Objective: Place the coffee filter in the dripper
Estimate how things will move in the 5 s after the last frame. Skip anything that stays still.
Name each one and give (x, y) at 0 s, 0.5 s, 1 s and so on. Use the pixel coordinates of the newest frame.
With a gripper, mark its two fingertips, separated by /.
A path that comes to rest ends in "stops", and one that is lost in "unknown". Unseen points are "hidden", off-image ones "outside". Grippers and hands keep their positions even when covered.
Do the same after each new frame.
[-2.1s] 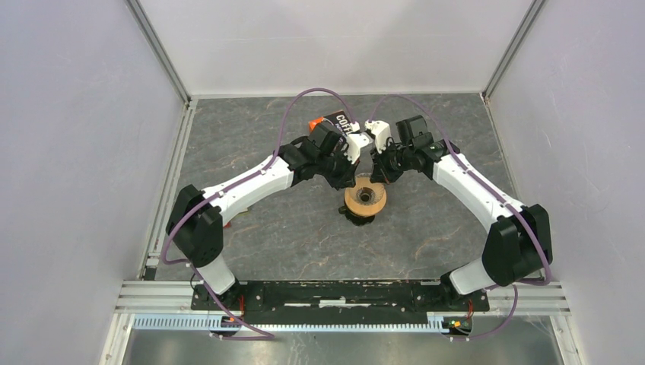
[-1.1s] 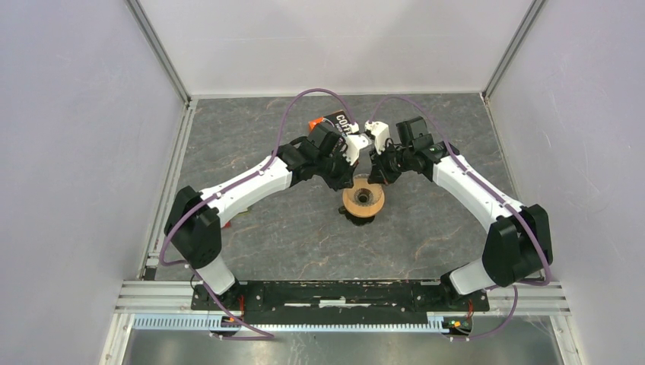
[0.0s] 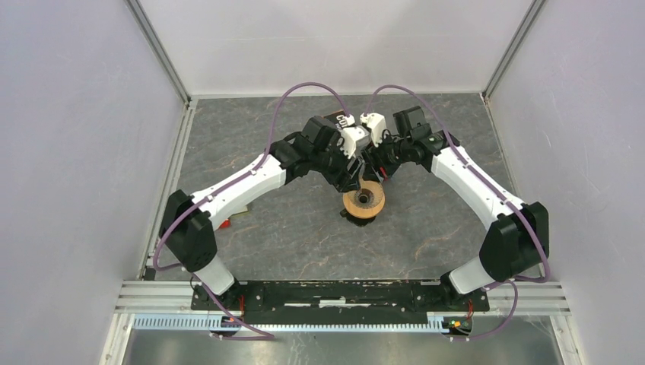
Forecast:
white paper coffee filter: hidden hidden (339, 151) (340, 151) (342, 151) (341, 152) (335, 155) (319, 161) stops
black and orange coffee filter box: (334, 132) (334, 132) (335, 132) (336, 132) (338, 134) (336, 136) (331, 139) (314, 145) stops
robot's left gripper: (347, 173)/(358, 186) (306, 144)/(324, 151) (307, 135)/(326, 143) (304, 138)/(323, 150) (314, 141)/(331, 155) (322, 134)/(334, 145) (317, 141)/(318, 141) (302, 150)/(302, 150) (287, 141)/(302, 152) (292, 135)/(310, 148) (303, 146)/(314, 160)
robot's right gripper: (363, 178)/(372, 167) (367, 155)/(375, 142) (374, 136)/(384, 124) (377, 150)/(386, 138) (376, 152)/(385, 140) (376, 152)/(384, 140) (373, 155)/(381, 144) (377, 155)/(386, 143) (377, 156)/(386, 144) (380, 155)/(391, 142) (381, 158)/(391, 145)

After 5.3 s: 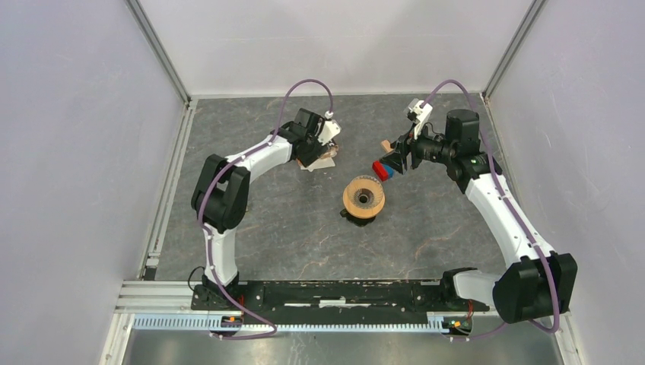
white paper coffee filter: (317, 161) (311, 166) (305, 171) (301, 174) (301, 174) (301, 174) hidden hidden hidden hidden hidden
black and orange coffee filter box: (314, 144) (309, 148) (304, 152) (300, 154) (300, 154) (299, 152) (298, 149) stops
robot's left gripper: (298, 145)/(309, 158) (296, 154)/(299, 158) (288, 161)/(289, 164) (285, 156)/(292, 165) (282, 151)/(288, 157) (293, 172)/(298, 179) (297, 178)/(300, 186) (296, 177)/(298, 184) (295, 175)/(296, 178) (295, 176)/(295, 176) (299, 179)/(299, 179)

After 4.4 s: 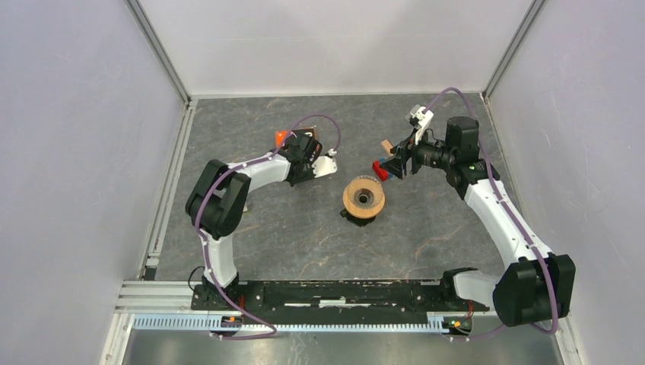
robot's left gripper: (295, 176)/(295, 176) (299, 179)/(299, 179) (299, 177)/(302, 185) (305, 171)/(313, 182) (308, 171)/(316, 178) (310, 170)/(314, 172) (312, 172)/(312, 172) (298, 181)/(303, 184) (275, 175)/(290, 181) (282, 178)/(293, 178) (287, 178)/(289, 177)

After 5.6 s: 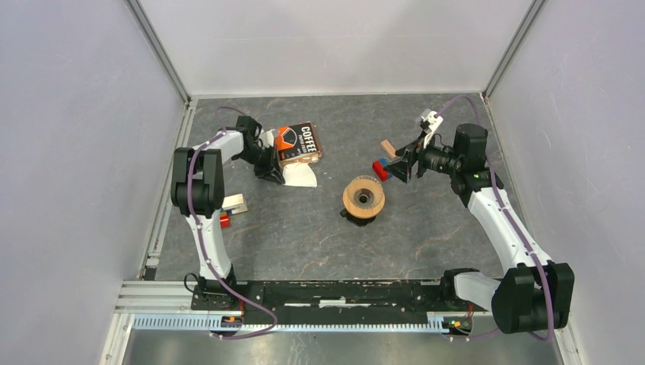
white paper coffee filter: (299, 175) (287, 177) (288, 160) (304, 138) (316, 139) (335, 128) (354, 110) (344, 112) hidden hidden hidden
robot's left gripper: (284, 182)/(284, 182) (273, 185)/(273, 185) (273, 170)/(273, 170) (286, 156)/(286, 156) (297, 162)/(297, 162) (300, 122)/(312, 135) (301, 99)/(319, 96) (321, 110)/(336, 95) (331, 115)/(339, 100) (336, 118)/(337, 114) (337, 113)/(337, 113)
robot's right gripper: (384, 166)/(396, 153) (383, 163)/(394, 149) (353, 155)/(360, 135) (335, 153)/(339, 128) (325, 163)/(325, 162) (345, 140)/(345, 140) (365, 125)/(365, 125) (357, 130)/(357, 130) (346, 139)/(346, 139) (350, 133)/(350, 133) (342, 140)/(350, 130)

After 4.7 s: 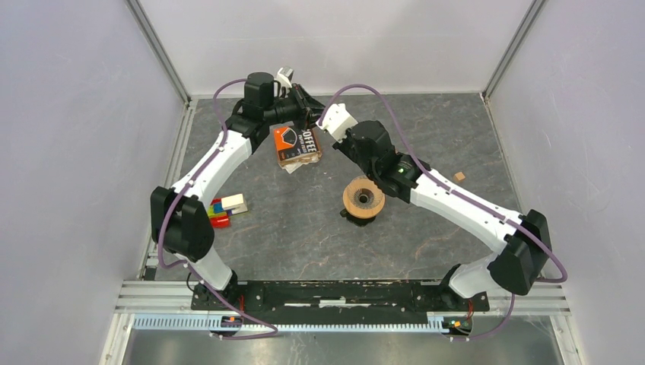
white paper coffee filter: hidden hidden (335, 137) (333, 163) (333, 170) (334, 176) (334, 178) (334, 179) (334, 178) stops
robot's left gripper: (337, 114)/(337, 114) (336, 113)/(336, 113) (326, 128)/(326, 128) (325, 161)/(325, 161) (326, 163)/(326, 171) (314, 159)/(314, 173) (317, 159)/(318, 172) (321, 157)/(322, 170) (323, 160)/(323, 172) stops
robot's right gripper: (350, 133)/(350, 133) (337, 151)/(353, 130) (358, 156)/(372, 124) (345, 182)/(346, 151) (339, 173)/(339, 173) (342, 182)/(342, 182) (342, 181)/(342, 181) (342, 181)/(342, 181) (343, 181)/(343, 181) stops

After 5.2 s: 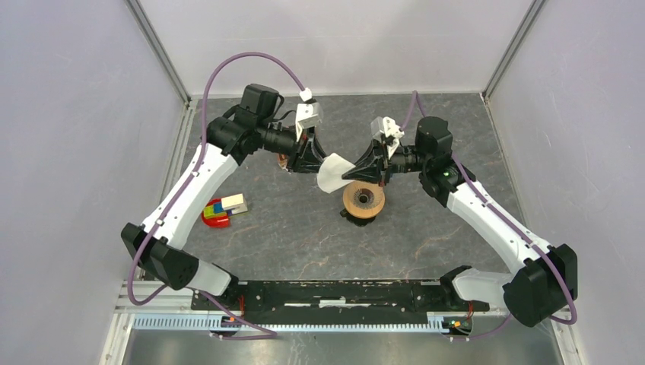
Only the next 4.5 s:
white paper coffee filter: (334, 172) (327, 145) (327, 117) (329, 114) (330, 116) stops
robot's left gripper: (332, 166)/(332, 171) (328, 147)/(328, 147) (326, 115)/(326, 115) (331, 114)/(331, 114) (331, 115)/(331, 115) stops
robot's right gripper: (342, 175)/(342, 175) (346, 151)/(357, 127) (332, 136)/(351, 115) (325, 130)/(342, 110) (327, 129)/(343, 112) stops

